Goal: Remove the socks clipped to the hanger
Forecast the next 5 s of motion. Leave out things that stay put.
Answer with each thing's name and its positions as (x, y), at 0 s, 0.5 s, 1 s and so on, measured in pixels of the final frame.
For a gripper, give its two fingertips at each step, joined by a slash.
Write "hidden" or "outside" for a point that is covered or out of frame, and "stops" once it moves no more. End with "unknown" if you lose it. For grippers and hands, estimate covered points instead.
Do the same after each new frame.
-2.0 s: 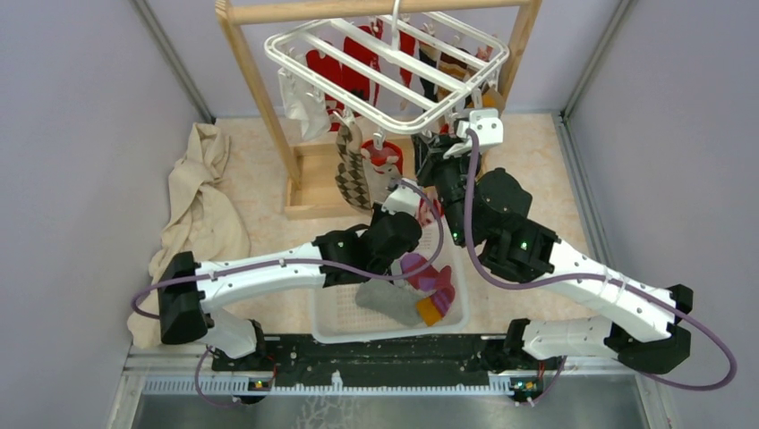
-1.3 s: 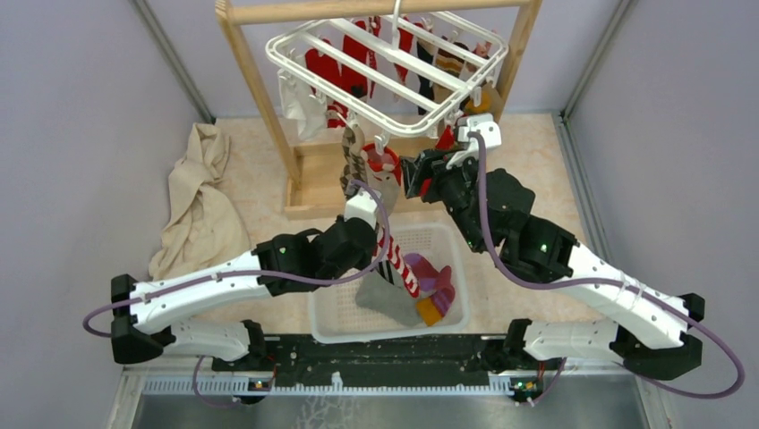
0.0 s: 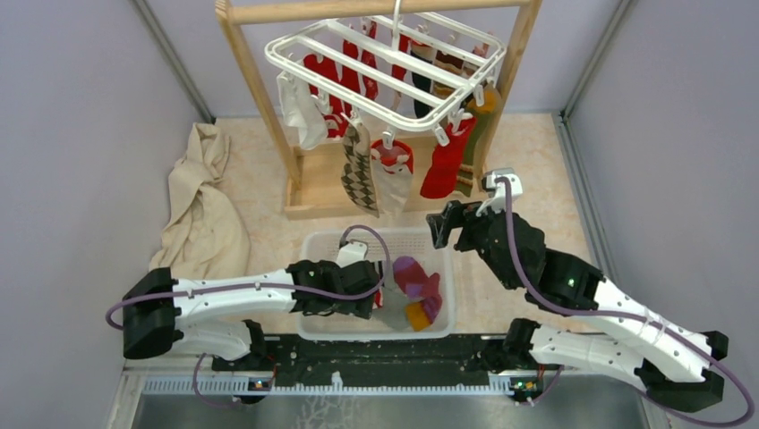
olive sock with orange cuff: (474, 137) (473, 137) (472, 137) (472, 137) (472, 138) (473, 142) (472, 153) (464, 167) (443, 178) (423, 188) (409, 192)
brown sock: (448, 78) (448, 78) (448, 78) (448, 78) (448, 78) (448, 78) (449, 78) (453, 84) (470, 111) (484, 137) (479, 150)
beige multicolour striped sock: (423, 62) (423, 62) (423, 62) (423, 62) (423, 62) (424, 62) (424, 62) (428, 65) (445, 78) (461, 91) (476, 95)
red sock: (447, 158) (452, 149) (439, 159) (450, 152) (446, 159) (444, 158) (443, 156) (436, 160) (421, 163) (406, 165) (389, 166)
navy sock: (422, 83) (422, 83) (422, 83) (422, 83) (422, 83) (423, 83) (424, 83) (429, 84) (449, 89) (470, 94) (493, 108)
robot's left gripper: (335, 298)/(368, 306) (354, 282)/(389, 291) (350, 278)/(384, 288) (344, 277)/(379, 286) (344, 276)/(378, 286) (348, 278)/(382, 288) (370, 272)/(402, 284) (390, 258)/(422, 272) (398, 245)/(430, 259) (389, 237)/(423, 251) (370, 239)/(401, 248)
robot's right gripper: (430, 214)/(465, 208) (459, 192)/(489, 197) (454, 172)/(479, 178) (456, 162)/(480, 169) (453, 153)/(473, 157) (447, 171)/(455, 172) (458, 179)/(459, 179) (454, 196)/(455, 196) (429, 212)/(430, 212) (395, 227)/(395, 227) (385, 232)/(385, 231)

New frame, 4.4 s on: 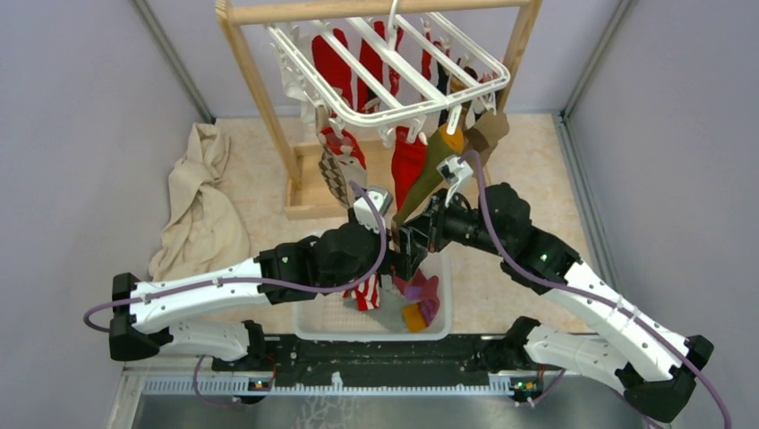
olive sock with orange cuff: (425, 187) (411, 191) (405, 195) (401, 188) (397, 185) (394, 185) (391, 184) (392, 184) (393, 184) (393, 184) (395, 189)
brown sock: (485, 135) (480, 148) (473, 149) (473, 145) (470, 146) (467, 149) (463, 151) (466, 153) (466, 150) stops
beige multicolour striped sock: (459, 90) (474, 94) stops
red sock: (408, 165) (391, 166) (385, 168) (387, 161) stops
navy sock: (467, 92) (490, 106) (493, 110) (495, 108) (494, 108) (492, 109) stops
robot's left gripper: (392, 237)/(425, 251) (370, 239)/(405, 250) (385, 243)/(385, 243) (372, 235)/(372, 235) (355, 217)/(356, 217) (357, 220)/(357, 220) stops
robot's right gripper: (398, 227)/(399, 227) (385, 231)/(385, 230) (380, 234)/(381, 233) (392, 223)/(409, 210) (412, 207)/(436, 190) (434, 160)/(460, 153) (434, 138)/(452, 134) (431, 125)/(446, 120) (429, 119)/(443, 116) (429, 113)/(442, 110) (433, 109)/(440, 107)

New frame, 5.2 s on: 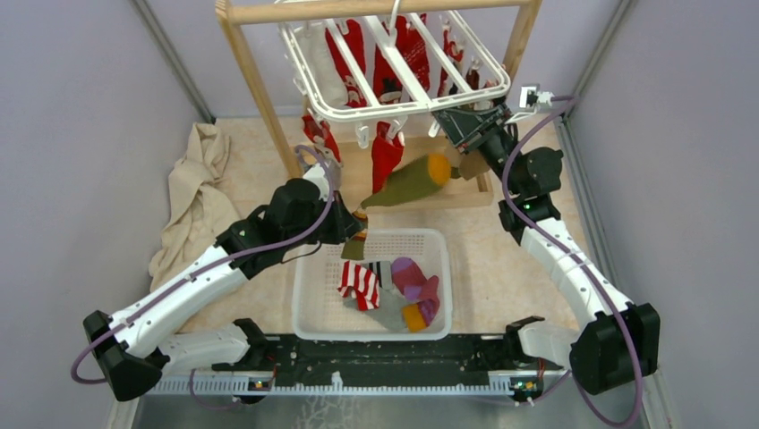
red and white striped sock: (361, 286) (357, 286) (357, 288) (359, 292) (355, 293) (352, 294) stops
olive sock with orange cuff: (396, 193) (354, 239) (360, 255) (353, 277) (349, 278) (346, 279) (338, 285) stops
brown sock: (471, 148) (464, 145) (468, 147) (470, 150) (473, 143) (471, 135) (475, 129) (479, 128) (479, 125) (477, 123) (471, 138)
beige multicolour striped sock: (473, 91) (464, 90) (471, 92) (482, 96) (473, 93) (461, 89) (455, 84) (457, 82) (461, 84) (465, 85) (468, 90)
red sock: (385, 155) (416, 169) (386, 163) (382, 166) (396, 164) (404, 161) (412, 161) (422, 159) stops
navy sock: (486, 105) (479, 103) (487, 107) (495, 113) (491, 103) (484, 93) (474, 86) (471, 82) (474, 82) (477, 82) (486, 92)
robot's left gripper: (360, 225)/(361, 225) (362, 227)/(363, 227) (354, 246)/(356, 246) (342, 276)/(347, 276) (328, 287)/(347, 286) (323, 290)/(352, 287) (340, 270)/(365, 271) (345, 265)/(368, 268) (344, 265)/(367, 270) (347, 267)/(370, 271) (360, 252)/(384, 257)
robot's right gripper: (436, 106)/(437, 106) (435, 108)/(436, 107) (436, 114)/(438, 113) (427, 137)/(438, 134) (430, 162)/(443, 158) (438, 180)/(453, 177) (470, 173)/(489, 179) (490, 156)/(508, 165) (484, 132)/(495, 137) (474, 134)/(475, 134) (473, 149)/(473, 149)

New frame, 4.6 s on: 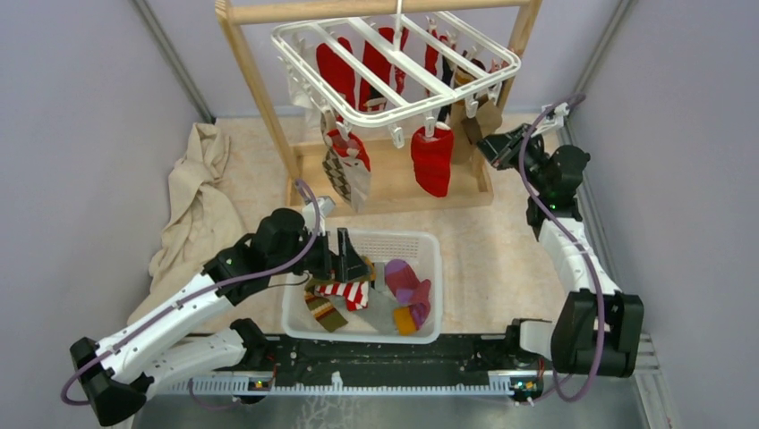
brown sock: (476, 126) (469, 141) (458, 159) (427, 180) (392, 182) (377, 192) (376, 196) (381, 197) (396, 191) (416, 179) (417, 178)
beige multicolour striped sock: (466, 85) (468, 91) (471, 100) (474, 123) (466, 153) (461, 159) stops
red sock: (432, 159) (424, 161) (407, 162) (369, 158) (338, 142) (327, 136) (329, 137) (332, 139) (334, 141) stops
navy sock: (478, 82) (488, 95) (492, 114) (476, 149) (453, 176) (439, 183) (437, 182) (437, 180) (446, 174) stops
robot's left gripper: (348, 265)/(371, 270) (364, 248)/(388, 254) (390, 235)/(417, 246) (382, 215)/(414, 228) (376, 220)/(407, 236) (370, 224)/(377, 227) (359, 220)/(364, 222) (351, 219)/(358, 220) (335, 216)/(351, 218) (332, 221)/(352, 224) (328, 222)/(362, 228)
robot's right gripper: (472, 136)/(473, 136) (472, 153)/(472, 153) (448, 175)/(448, 175) (410, 201)/(410, 201) (374, 211)/(374, 211) (361, 217)/(362, 216) (389, 224)/(405, 211) (449, 197)/(477, 197) (454, 185)/(478, 188) (466, 168)/(485, 171) (457, 170)/(473, 174)

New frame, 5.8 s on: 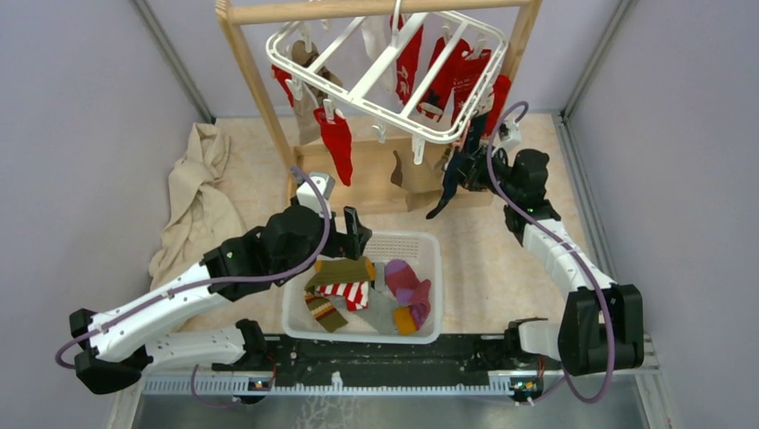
white clip hanger: (388, 70) (388, 70) (388, 69) (388, 69) (387, 70) (392, 71) (401, 67) stops
brown sock: (419, 178) (417, 178) (415, 178) (413, 178) (396, 175) (361, 172) (338, 163) (322, 159) (331, 165) stops
beige multicolour striped sock: (466, 164) (469, 169) (472, 175) (476, 181) (453, 187) (415, 192) (390, 198) (381, 205) stops
red sock: (336, 145) (336, 144) (337, 144) (338, 143) (331, 136) (321, 120) (318, 102) (315, 88) (326, 94) stops
navy sock: (452, 181) (451, 183) (449, 185) (448, 187) (426, 187) (390, 184) (366, 181) (354, 180) (361, 180) stops
robot's left gripper: (336, 223)/(370, 231) (350, 223)/(384, 233) (373, 224)/(404, 238) (397, 233)/(429, 252) (397, 231)/(430, 249) (362, 225)/(397, 239) (348, 231)/(382, 243) (346, 238)/(380, 251) (354, 246)/(386, 261) (374, 254)/(375, 254) (365, 249)/(367, 250)
robot's right gripper: (444, 166)/(445, 166) (459, 166)/(459, 166) (475, 184)/(475, 184) (473, 191)/(474, 191) (428, 210)/(429, 210) (384, 211)/(384, 211) (366, 226)/(366, 226) (370, 237)/(370, 236) (371, 238)/(371, 238) (370, 239)/(372, 238) (395, 227)/(415, 215)

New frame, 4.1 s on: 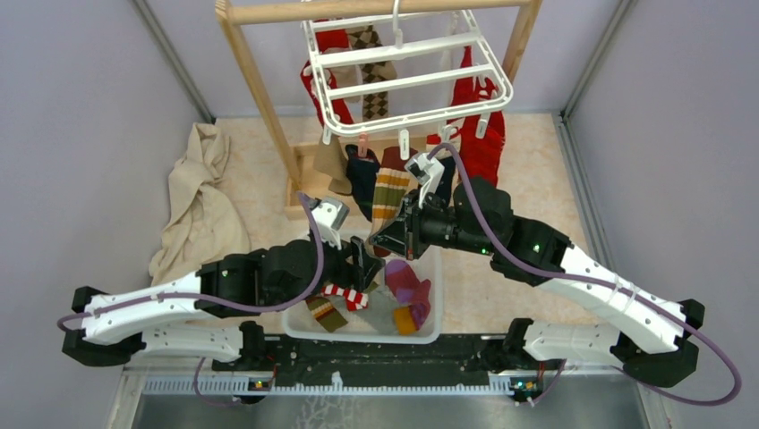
brown sock: (332, 166) (331, 165) (327, 163) (319, 158) (336, 150) (342, 148) (345, 149) (346, 150) (348, 151) (348, 152) (341, 165)
beige multicolour striped sock: (384, 209) (382, 210) (380, 205) (378, 191) (376, 185) (377, 182) (378, 183) (378, 185) (380, 185) (382, 188) (382, 226)
red sock: (326, 95) (325, 93) (322, 89) (315, 83) (317, 88) (319, 89) (319, 90) (318, 92) (315, 96) stops
robot's left gripper: (359, 248)/(384, 260) (374, 254)/(375, 255) (362, 244)/(366, 245) (359, 216)/(363, 217) (355, 208)/(362, 208) (358, 206)/(365, 206) (358, 206)/(365, 206) (359, 206)/(365, 206) (360, 205)/(366, 205) (360, 206)/(366, 206) (360, 213)/(365, 213)
robot's right gripper: (371, 238)/(371, 238) (369, 241)/(375, 236) (408, 218)/(429, 207) (414, 196)/(437, 184) (417, 166)/(440, 155) (405, 155)/(423, 145) (395, 146)/(412, 135) (393, 141)/(410, 130) (397, 133)/(409, 126) (402, 129)/(403, 128) (402, 131)/(403, 130)

